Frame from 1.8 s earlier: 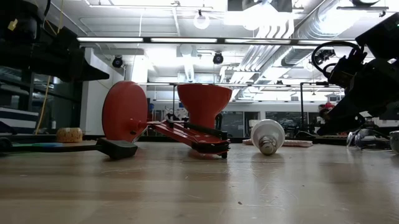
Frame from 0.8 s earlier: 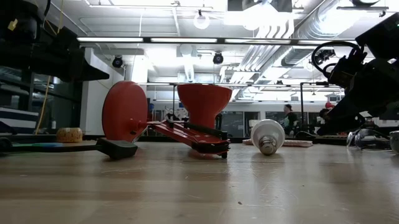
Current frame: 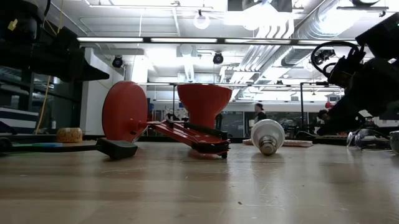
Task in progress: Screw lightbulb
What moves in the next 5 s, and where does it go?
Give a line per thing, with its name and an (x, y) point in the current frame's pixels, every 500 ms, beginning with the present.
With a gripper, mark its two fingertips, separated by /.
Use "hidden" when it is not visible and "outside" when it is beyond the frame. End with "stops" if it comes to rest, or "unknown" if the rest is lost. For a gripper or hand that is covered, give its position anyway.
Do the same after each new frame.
robot's left gripper: (109, 76)/(109, 76) (109, 76)/(109, 76) (109, 76)/(109, 76) (112, 29)/(112, 29) outside (109, 21)/(110, 11) (102, 38)/(106, 20) (96, 43)/(100, 29) (104, 40)/(110, 25) (154, 15)/outside outside
robot's right gripper: (325, 114)/(317, 132) outside/(275, 35) (255, 18)/(264, 43) outside/(258, 20) (295, 18)/(295, 18) (316, 48)/(323, 59) (267, 113)/(301, 132) (253, 142)/(288, 155) (264, 147)/(281, 152) (256, 54)/(266, 63) outside/(223, 4)

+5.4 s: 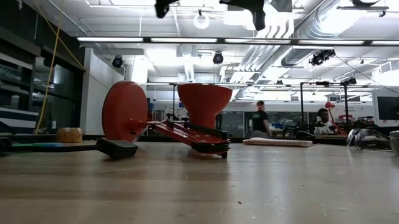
white light bulb: hidden hidden hidden hidden hidden hidden hidden hidden (200, 75) (205, 86) (205, 88)
robot's left gripper: outside (213, 0)/outside outside outside outside outside (216, 0)/outside (204, 40)/(207, 31) (203, 78)/(209, 74) (205, 90)/(212, 87) (205, 91)/(211, 89)
robot's right gripper: outside outside outside outside outside outside outside outside/(253, 10) outside/(260, 7) outside/(258, 3) outside/(258, 3)

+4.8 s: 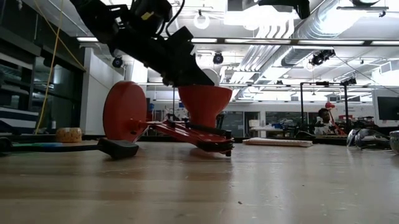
white light bulb: (206, 87) (204, 90) (203, 89) (204, 90) (202, 92) (203, 98) stops
robot's left gripper: (205, 90)/(212, 88) (202, 92)/(210, 90) (202, 90)/(210, 90) (203, 94)/(209, 92) (200, 91)/(208, 91) (199, 92)/(208, 91) (195, 67)/(204, 66) (177, 47)/(187, 39) (156, 63)/(160, 58) (137, 50)/(137, 50) (125, 64)/(125, 64)
robot's right gripper: outside/(258, 3) outside/(258, 3) outside/(258, 3) outside/(258, 3) outside/(258, 3) outside/(258, 3) outside/(258, 4) outside/(238, 5) (217, 45)/(217, 45) (217, 72)/(217, 72) (211, 79)/(211, 79)

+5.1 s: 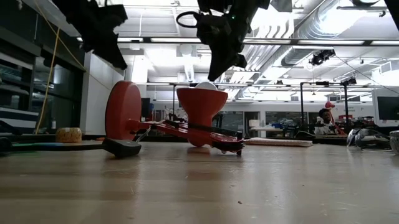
red desk lamp: (174, 119) (175, 119) (184, 119) (189, 118) stops
robot's left gripper: (126, 68)/(126, 68) (134, 81)/(134, 81) (139, 82)/(139, 82) (141, 80)/(141, 80) (141, 80)/(141, 80) (142, 79)/(142, 79) (144, 79)/(144, 79) (149, 86)/(149, 86) (163, 57)/(163, 57) (179, 87)/(179, 87) (184, 97)/(184, 97)
robot's right gripper: (210, 80)/(210, 80) (212, 82)/(212, 82) (208, 84)/(208, 84) (204, 84)/(204, 84) (216, 71)/(216, 71) (218, 85)/(218, 85) (216, 90)/(216, 90) (204, 87)/(204, 87) (217, 78)/(217, 78) (219, 79)/(219, 79) (216, 85)/(216, 85)

